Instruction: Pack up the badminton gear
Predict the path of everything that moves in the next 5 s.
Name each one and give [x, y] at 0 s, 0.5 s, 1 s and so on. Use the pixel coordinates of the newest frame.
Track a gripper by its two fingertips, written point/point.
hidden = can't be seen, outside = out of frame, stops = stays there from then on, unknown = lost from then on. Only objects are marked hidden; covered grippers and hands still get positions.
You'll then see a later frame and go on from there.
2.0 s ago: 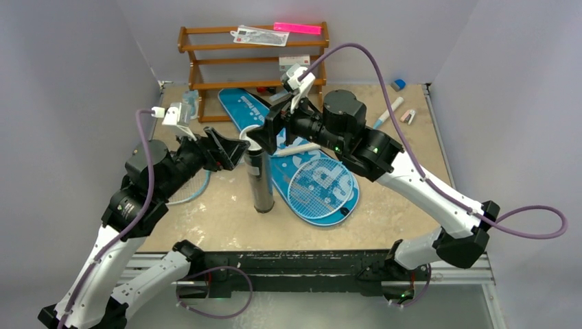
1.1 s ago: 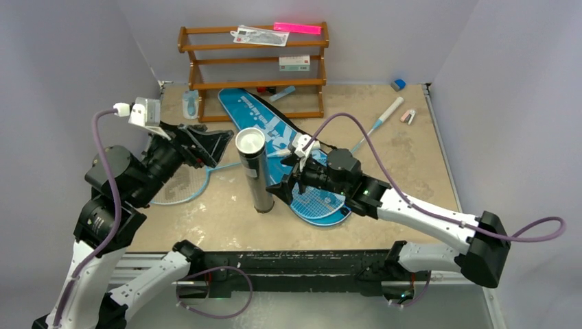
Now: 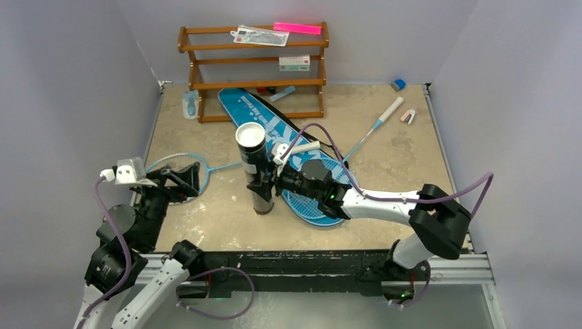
black shuttlecock tube: [257, 170] [263, 138] [355, 156] [390, 168] [402, 173] stops
blue badminton racket: [228, 165] [228, 165] [228, 165] [228, 165] [228, 165] [228, 165] [228, 164] [228, 164] [243, 141] [273, 132] [311, 143]
blue badminton racket: [347, 157] [347, 157] [347, 157] [347, 157] [347, 157] [347, 157] [347, 157] [347, 157] [352, 171] [356, 180] [356, 180]
robot's left gripper: [170, 164]/[197, 161] [173, 164]/[201, 162] [203, 163]/[229, 165] [222, 170]/[246, 171] [228, 185]/[250, 178] [207, 187]/[228, 172] [186, 179]/[206, 162] [175, 184]/[195, 166] [175, 184]/[195, 166] [206, 171]/[227, 161] [248, 180]/[265, 172]
robot's right gripper: [248, 184]/[258, 168] [256, 153]/[270, 137] [356, 141]/[376, 138] [384, 165]/[402, 162] [379, 148]/[406, 148] [292, 147]/[303, 134] [265, 159]/[269, 145] [240, 166]/[241, 154] [254, 158]/[254, 157] [297, 135]/[297, 135] [335, 151]/[335, 151]

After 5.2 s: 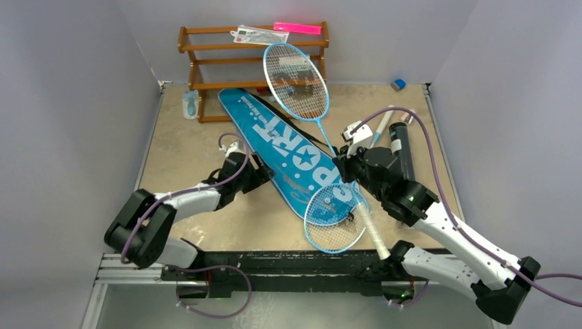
blue badminton racket: [329, 148] [327, 160] [324, 172] [321, 184] [321, 186] [321, 184] [324, 181] [326, 177] [327, 176] [327, 175] [318, 165]
blue badminton racket: [356, 180] [349, 189] [343, 198] [337, 207] stops
blue racket bag: [292, 158] [269, 170] [245, 181] [222, 192] [221, 200] [229, 199] [230, 197] [232, 198] [234, 198] [242, 198] [255, 199]
robot's left gripper: [259, 181]/[274, 172] [265, 169]/[266, 168] [231, 168]/[232, 167] [207, 149]/[208, 149] [214, 145]/[230, 141] [207, 186]/[229, 175] [221, 179]/[238, 168] [230, 173]/[243, 165] [234, 175]/[235, 174] [236, 160]/[237, 160] [249, 167]/[250, 167]
robot's right gripper: [335, 157]/[335, 157] [331, 160]/[331, 160] [325, 165]/[325, 165] [323, 185]/[323, 185] [324, 190]/[324, 190] [323, 188]/[323, 188] [324, 186]/[324, 186] [329, 183]/[329, 183] [330, 183]/[330, 183] [331, 185]/[331, 185] [327, 179]/[327, 179]

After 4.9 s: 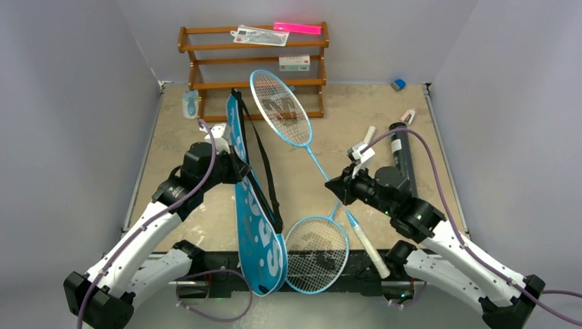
blue badminton racket: [320, 170] [307, 133] [316, 110] [334, 99] [344, 104] [342, 125] [342, 135] stops
blue racket bag: [255, 201] [255, 189] [257, 173] [265, 151] [295, 153] [288, 163] [285, 169] [285, 166] [285, 163] [285, 162] [284, 158]
robot's left gripper: [249, 167]/[250, 167] [249, 147]/[251, 148] [259, 165]/[259, 166] [274, 139]/[275, 140] [285, 165]/[285, 168] [283, 178]/[284, 195] [284, 186]/[284, 206] [283, 181]/[284, 194] [280, 172]/[282, 187] [283, 172]/[285, 190] [279, 167]/[282, 184]
robot's right gripper: [327, 182]/[327, 182] [319, 152]/[319, 152] [333, 123]/[334, 123] [348, 120]/[348, 120] [350, 137]/[350, 137] [345, 158]/[345, 158] stops

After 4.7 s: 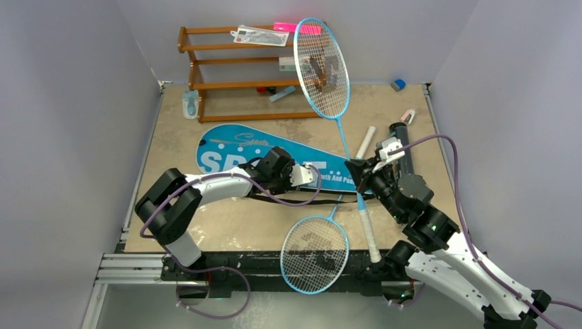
blue badminton racket: [342, 134] [343, 134] [344, 134] [348, 144] [356, 168] [365, 192] [351, 200] [327, 198] [308, 194] [300, 190] [292, 187]
blue racket bag: [285, 162] [284, 156] [283, 150] [277, 146] [264, 145] [251, 145] [255, 149] [265, 157] [273, 162] [277, 164] [282, 166]
robot's left gripper: [281, 172]/[283, 186] [282, 168]/[285, 187] [284, 160]/[286, 169] [285, 153]/[286, 156] [272, 147]/[273, 148] [254, 136]/[254, 137] [249, 136]/[250, 137] [261, 143]/[261, 144] [273, 147]/[273, 148] [279, 149]/[279, 150] [284, 148]/[284, 150]
robot's right gripper: [347, 160]/[347, 160] [348, 159]/[349, 159] [348, 160]/[348, 160] [356, 161]/[356, 161] [370, 162]/[371, 162] [368, 190]/[368, 190] [345, 210]/[345, 210] [324, 203]/[324, 202] [305, 193]/[305, 192] [297, 176]/[297, 176] [285, 167]/[288, 163]

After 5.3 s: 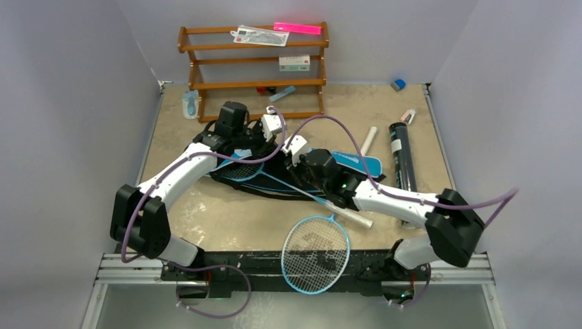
blue badminton racket: [287, 185] [283, 180] [279, 175] [278, 172] [279, 170] [277, 170] [275, 168] [282, 169] stops
blue racket bag: [285, 167] [275, 162] [266, 156] [263, 154] [267, 156] [267, 157] [270, 158] [275, 161] stops
robot's left gripper: [278, 146]/[278, 147] [262, 138]/[263, 139] [260, 138]/[261, 139] [264, 143]/[265, 144] [268, 146]/[269, 147] [268, 146]/[269, 147] [272, 150]/[272, 151] [277, 153]/[277, 154] [277, 153]/[277, 154] [278, 155]/[278, 156] [281, 159]/[282, 160]
robot's right gripper: [288, 168]/[293, 163] [309, 178]/[333, 168] [337, 182]/[361, 188] [343, 189]/[359, 198] [343, 175]/[364, 187] [354, 175]/[375, 187] [351, 162]/[358, 166] [349, 157]/[364, 165] [360, 172]/[372, 183] [352, 165]/[358, 171] [351, 156]/[358, 163]

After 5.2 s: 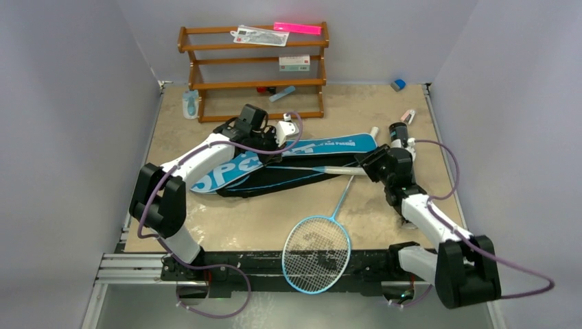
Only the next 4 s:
robot's right gripper: [357, 156]/[362, 163] [357, 178]/[361, 187] [358, 168]/[361, 176] [358, 168]/[360, 174] [359, 154]/[360, 155] [353, 157]/[356, 166] [344, 164]/[347, 176] [346, 159]/[347, 165] [343, 153]/[344, 158]

